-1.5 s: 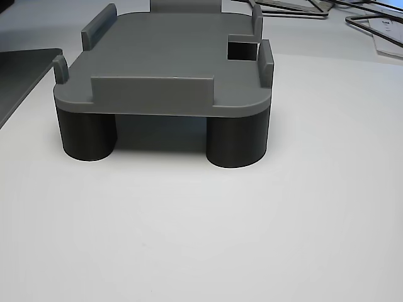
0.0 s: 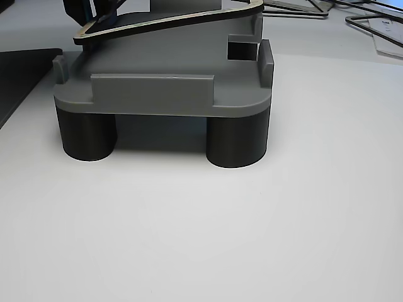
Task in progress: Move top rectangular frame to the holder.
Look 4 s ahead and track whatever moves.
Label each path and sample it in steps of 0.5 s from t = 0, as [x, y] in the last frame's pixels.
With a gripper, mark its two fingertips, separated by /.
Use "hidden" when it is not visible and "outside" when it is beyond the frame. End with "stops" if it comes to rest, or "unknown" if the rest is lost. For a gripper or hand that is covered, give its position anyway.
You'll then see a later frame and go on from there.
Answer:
black rectangular frame with tan tape: [178, 5] [177, 10] [175, 15] [174, 20] [173, 22] [173, 32] [174, 46] stops
black robot gripper: [88, 28]/[103, 25] [85, 34]/[100, 30] [82, 40]/[98, 36] [80, 45]/[96, 41] [78, 48]/[94, 43] [69, 44]/[101, 38] [57, 35]/[113, 29] outside outside

